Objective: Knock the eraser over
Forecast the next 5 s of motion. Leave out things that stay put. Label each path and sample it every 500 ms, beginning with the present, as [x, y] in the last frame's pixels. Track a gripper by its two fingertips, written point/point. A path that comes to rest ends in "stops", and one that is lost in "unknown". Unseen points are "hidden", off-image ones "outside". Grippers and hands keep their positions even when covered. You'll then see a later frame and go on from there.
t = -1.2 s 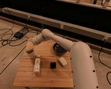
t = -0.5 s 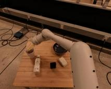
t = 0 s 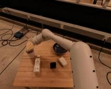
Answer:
robot's right gripper: [26, 51]/[28, 41] [26, 51]/[28, 41] [26, 51]/[28, 41] [28, 50]/[29, 41] [36, 49]/[35, 40] [41, 52]/[41, 42] [47, 55]/[47, 44] [50, 58]/[49, 47] [50, 61]/[49, 50] [50, 64]/[49, 52] [50, 64]/[49, 53]

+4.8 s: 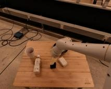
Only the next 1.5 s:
robot's right gripper: [50, 65]/[49, 53] [50, 63]/[49, 52] [51, 61]/[50, 50] [52, 60]/[51, 50]

